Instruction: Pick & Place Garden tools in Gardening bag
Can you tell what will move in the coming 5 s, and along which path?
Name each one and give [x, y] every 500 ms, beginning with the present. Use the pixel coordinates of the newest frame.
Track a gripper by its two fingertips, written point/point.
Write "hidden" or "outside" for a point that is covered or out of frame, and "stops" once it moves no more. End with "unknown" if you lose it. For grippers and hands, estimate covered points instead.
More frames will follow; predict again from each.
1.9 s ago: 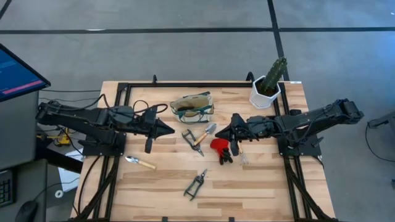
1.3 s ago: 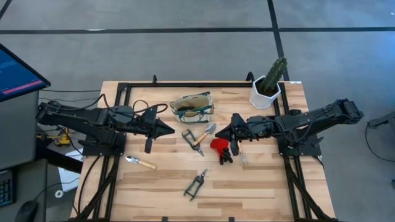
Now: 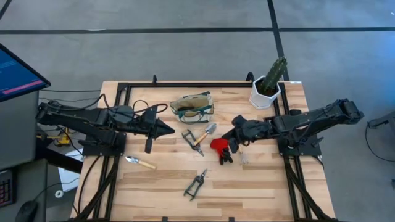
robot's right gripper: [222, 136]/[222, 136] [232, 138]/[232, 138] [231, 138]/[231, 138] [230, 138]/[230, 138] [230, 138]/[230, 138] [230, 139]/[230, 139] [229, 147]/[229, 147] [224, 151]/[224, 151] [218, 154]/[219, 153] [214, 156]/[219, 151] [218, 148]/[225, 142]

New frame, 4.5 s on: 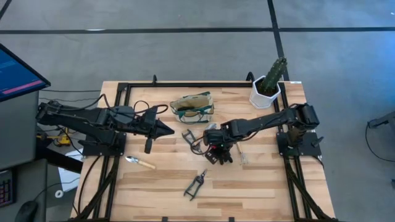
red and black glove: [222, 150] [222, 150] [222, 150] [217, 140] [209, 124] [201, 107] [194, 99] [189, 96] [191, 102] [189, 105] [188, 107]
robot's right gripper: [214, 156]/[219, 151] [218, 148]/[225, 142] [216, 147]/[223, 141] [220, 153]/[226, 147] [222, 146]/[223, 145] [205, 114]/[206, 112] [191, 89]/[192, 87] [188, 92]/[188, 91] [192, 101]/[193, 99] [190, 103]/[191, 101] [187, 105]/[187, 103]

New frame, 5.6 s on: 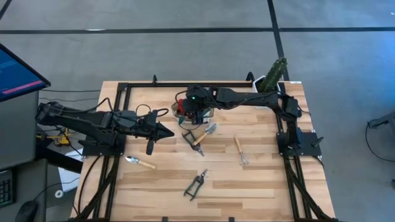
red and black glove: [186, 108] [187, 103] [191, 99] [192, 101] [192, 102] [191, 102] [192, 103] [192, 103] [192, 104] [193, 105] [195, 107]
robot's right gripper: [186, 108]/[185, 106] [186, 102]/[186, 100] [190, 93]/[190, 91] [192, 99]/[192, 97] [192, 100]/[192, 98] [192, 100]/[192, 98] [193, 100]/[193, 98] [193, 101]/[193, 98] [192, 106]/[191, 98] [190, 109]/[189, 99] [197, 105]/[196, 98]

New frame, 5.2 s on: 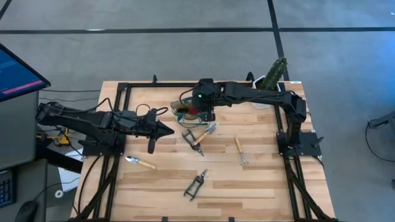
robot's left gripper: [174, 131]/[174, 131] [174, 128]/[174, 128] [174, 123]/[174, 123] [174, 120]/[174, 120] [174, 120]/[174, 120] [174, 121]/[174, 121] [173, 125]/[173, 125] [173, 125]/[173, 126] [173, 125]/[173, 126] [165, 145]/[165, 145] [152, 154]/[152, 154]
robot's right gripper: [200, 102]/[200, 99] [192, 103]/[192, 103] [191, 107]/[191, 107] [188, 104]/[188, 104] [187, 97]/[187, 97] [184, 90]/[184, 90] [212, 103]/[212, 103] [235, 113]/[235, 113] [224, 132]/[224, 132] [226, 138]/[226, 138] [225, 136]/[225, 136]

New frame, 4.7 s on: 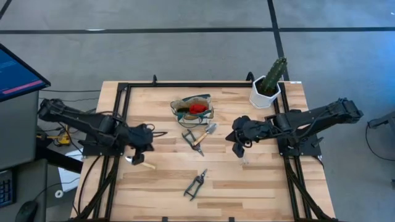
robot's left gripper: [154, 150]/[154, 150] [152, 157]/[152, 157] [147, 163]/[147, 163] [139, 161]/[139, 164] [141, 159]/[140, 166] [142, 160]/[141, 166] [142, 159]/[140, 165] [141, 158]/[140, 165] [141, 159]/[141, 163] [141, 160]/[141, 162] [146, 162]/[146, 164]

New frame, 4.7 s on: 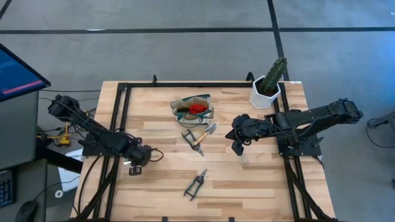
narrow wooden-handled trowel: [139, 162] [145, 159] [152, 150] [162, 147] [172, 144] [180, 131] stops
robot's left gripper: [142, 160]/[142, 162] [148, 161]/[148, 163] [154, 151]/[155, 153] [167, 136]/[167, 138] [175, 144]/[175, 146] [182, 130]/[183, 132] [181, 129]/[182, 130] [181, 131]/[182, 131] [182, 134]/[183, 135] stops
robot's right gripper: [225, 136]/[225, 136] [225, 135]/[225, 135] [225, 132]/[225, 132] [225, 130]/[225, 130] [215, 132]/[215, 132] [215, 130]/[215, 130] [193, 126]/[193, 126] [191, 132]/[191, 127] [190, 131]/[190, 121] [190, 128]/[190, 124] [191, 127]/[191, 125]

